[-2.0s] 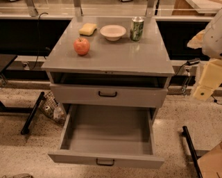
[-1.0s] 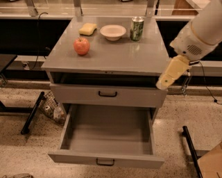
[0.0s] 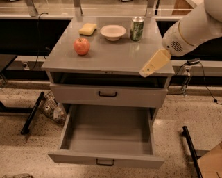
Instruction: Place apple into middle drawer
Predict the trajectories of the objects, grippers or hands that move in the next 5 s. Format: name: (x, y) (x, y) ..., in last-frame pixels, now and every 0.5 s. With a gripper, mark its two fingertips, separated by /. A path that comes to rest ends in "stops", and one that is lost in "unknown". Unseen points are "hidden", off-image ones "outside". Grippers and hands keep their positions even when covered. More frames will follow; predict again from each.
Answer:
robot gripper with yellow fingers: (142, 75)/(158, 54) (127, 67)/(145, 48) (110, 59)/(127, 42) (99, 57)/(114, 40) (93, 55)/(107, 39) (88, 54)/(101, 38) (83, 53)/(95, 37) (79, 52)/(90, 37) (74, 51)/(84, 37) (74, 50)/(81, 39) (74, 48)/(79, 40)

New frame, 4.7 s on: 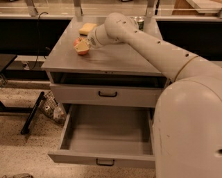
red apple: (82, 47) (80, 45) (85, 46) (93, 47) (96, 52) (96, 61) (94, 74) (93, 97) (95, 120) (96, 129) (96, 127)
robot gripper with yellow fingers: (75, 49)/(80, 41) (74, 48)/(78, 40) (79, 49)/(83, 40) (87, 51)/(92, 42) (91, 58)/(95, 46) (92, 68)/(95, 54) (91, 81)/(93, 66) (90, 103)/(93, 89) (91, 126)/(94, 114) (91, 134)/(95, 123) (91, 132)/(96, 122)

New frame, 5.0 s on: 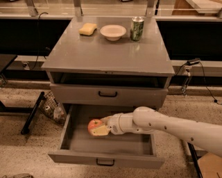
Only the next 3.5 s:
red apple: (96, 127) (95, 127) (94, 128) (91, 126) (90, 129) (90, 135) (94, 135) (97, 133)
robot gripper with yellow fingers: (91, 132)/(96, 122) (90, 132)/(95, 122) (89, 131)/(94, 122) (86, 130)/(91, 121) (85, 131)/(93, 122) (86, 133)/(98, 123) (93, 136)/(108, 124) (100, 137)/(116, 124)

